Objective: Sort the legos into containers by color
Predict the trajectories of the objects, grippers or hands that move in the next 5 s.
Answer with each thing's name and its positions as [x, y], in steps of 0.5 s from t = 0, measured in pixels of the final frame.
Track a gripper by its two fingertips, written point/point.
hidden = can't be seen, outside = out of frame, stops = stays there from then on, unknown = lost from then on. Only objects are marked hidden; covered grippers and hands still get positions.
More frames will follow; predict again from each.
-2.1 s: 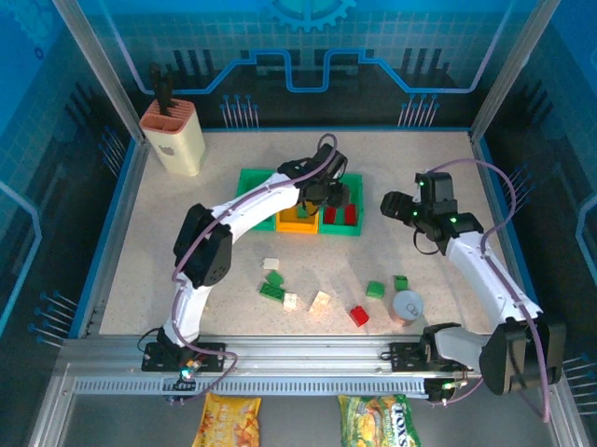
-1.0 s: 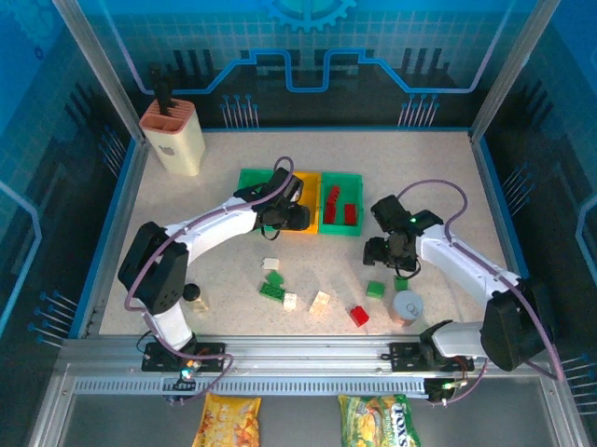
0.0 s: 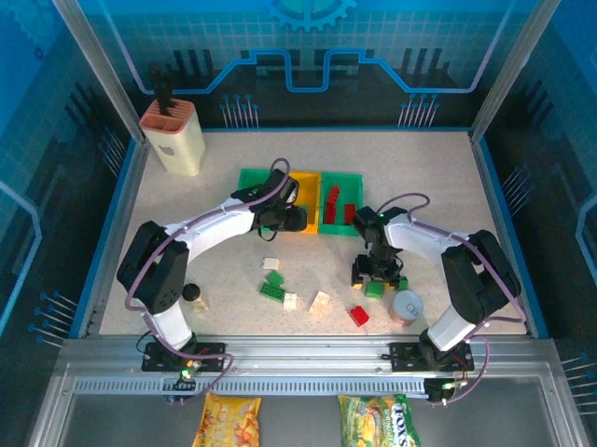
green square lego brick: [375, 290] [368, 287] [361, 285] [328, 234] [300, 200] [297, 212] stops
robot's left gripper: [288, 222]/[301, 223] [285, 222]/[298, 222] [271, 221]/[285, 220] [257, 239]/[271, 238] [248, 254]/[261, 252] [246, 255]/[260, 253] [246, 259]/[261, 256] [255, 267]/[271, 267] [263, 269]/[279, 274] [270, 271]/[284, 280] [270, 270]/[284, 280]
robot's right gripper: [360, 287]/[384, 289] [357, 294]/[374, 294] [353, 285]/[367, 285] [318, 235]/[331, 234] [288, 204]/[300, 204] [286, 214]/[299, 214] [284, 214]/[301, 214] [283, 201]/[301, 202] [295, 206]/[313, 207] [311, 208]/[329, 210] [318, 212]/[336, 213]

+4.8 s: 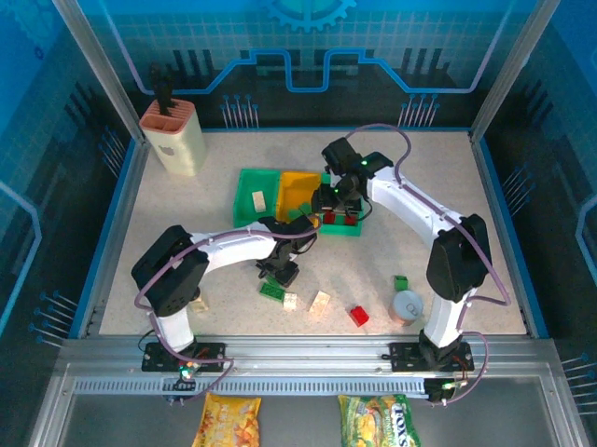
robot's left gripper: [270, 270]/[284, 280] [270, 270]/[284, 281] [269, 274]/[283, 285] [270, 278]/[281, 286] [273, 272]/[284, 280] [277, 239]/[290, 244] [285, 206]/[299, 209] [289, 191]/[302, 192] [292, 190]/[307, 192] [290, 193]/[306, 195] [278, 205]/[295, 206]
robot's right gripper: [318, 211]/[336, 212] [318, 212]/[336, 213] [318, 211]/[336, 213] [317, 212]/[336, 214] [319, 216]/[338, 217] [339, 220]/[358, 222] [358, 220]/[377, 224] [373, 223]/[392, 227] [382, 225]/[401, 229] [391, 237]/[410, 242] [390, 263]/[413, 269]

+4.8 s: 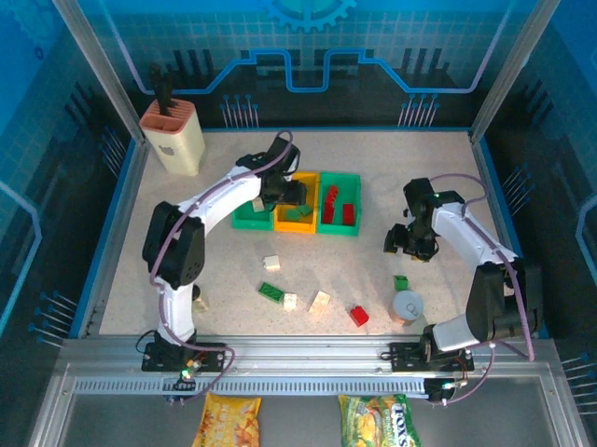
small green lego brick: [401, 283] [401, 283] [401, 283] [402, 283] [401, 283] [400, 272] [379, 241] [340, 213] [319, 202] [299, 190] [297, 195]
robot's left gripper: [283, 199]/[299, 200] [274, 209]/[291, 210] [273, 213]/[290, 213] [274, 212]/[291, 212] [275, 212]/[291, 212] [276, 215]/[293, 215] [267, 229]/[284, 227] [256, 245]/[274, 242] [248, 261]/[265, 257] [244, 266]/[261, 261] [243, 267]/[261, 263]
robot's right gripper: [391, 252]/[411, 258] [389, 270]/[415, 277] [390, 284]/[412, 288] [393, 286]/[407, 289] [393, 287]/[404, 289] [392, 274]/[403, 276] [372, 240]/[383, 241] [334, 214]/[345, 214] [300, 195]/[310, 196] [288, 190]/[298, 191] [286, 194]/[298, 195]

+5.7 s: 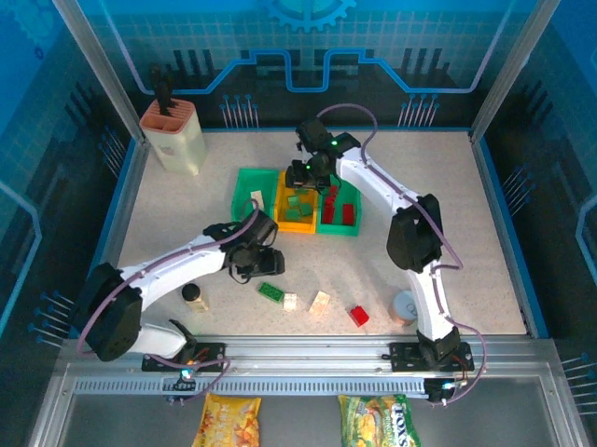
robot's left gripper: [260, 271]/[278, 269] [254, 280]/[275, 283] [251, 286]/[272, 291] [248, 282]/[264, 287] [251, 283]/[280, 292] [252, 289]/[278, 299] [255, 290]/[276, 298] [256, 279]/[276, 286] [263, 231]/[285, 234] [289, 204]/[304, 217] [297, 199]/[302, 216]
robot's right gripper: [290, 187]/[304, 188] [302, 193]/[316, 194] [303, 192]/[316, 193] [304, 193]/[317, 195] [304, 193]/[318, 195] [305, 194]/[318, 195] [305, 195]/[319, 196] [312, 199]/[326, 201] [345, 206]/[360, 208] [362, 210]/[376, 213] [368, 209]/[382, 212]

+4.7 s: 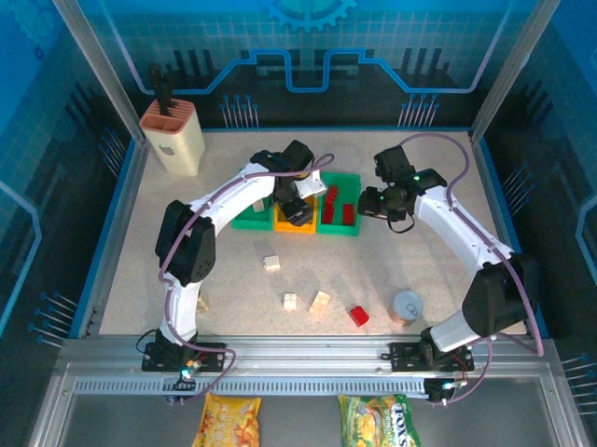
robot's left gripper: [292, 203]/[302, 220] [299, 198]/[302, 216] [305, 190]/[306, 210] [303, 190]/[305, 211] [289, 183]/[300, 202] [265, 187]/[287, 195] [262, 221]/[286, 222] [254, 250]/[276, 247] [259, 261]/[280, 258] [262, 262]/[276, 261] [262, 256]/[276, 255]
robot's right gripper: [364, 210]/[378, 213] [369, 209]/[384, 212] [372, 211]/[387, 214] [373, 210]/[388, 213] [367, 214]/[382, 217] [364, 218]/[379, 219] [361, 222]/[376, 224] stops

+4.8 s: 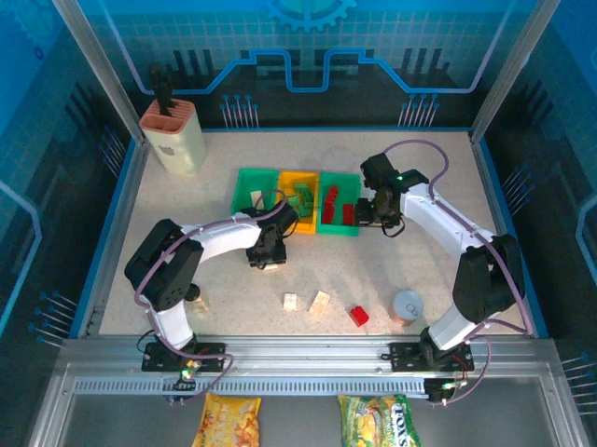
small white lego brick: [271, 263] [264, 239] [254, 198] [257, 184] [264, 187] stops
robot's left gripper: [261, 262]/[276, 260] [256, 237]/[271, 236] [244, 194]/[259, 192] [248, 178]/[262, 175] [255, 182]/[270, 179] [255, 184]/[270, 180] [250, 188]/[265, 184] [243, 201]/[258, 197] [243, 218]/[259, 214] [242, 224]/[259, 221] [243, 225]/[260, 222]
robot's right gripper: [360, 223]/[375, 223] [360, 223]/[375, 224] [362, 222]/[376, 223] [367, 227]/[381, 228] [370, 227]/[385, 228] [370, 227]/[385, 229] [362, 238]/[378, 239] [357, 272]/[372, 272] [356, 302]/[372, 300] [351, 314]/[367, 311] [354, 318]/[368, 314]

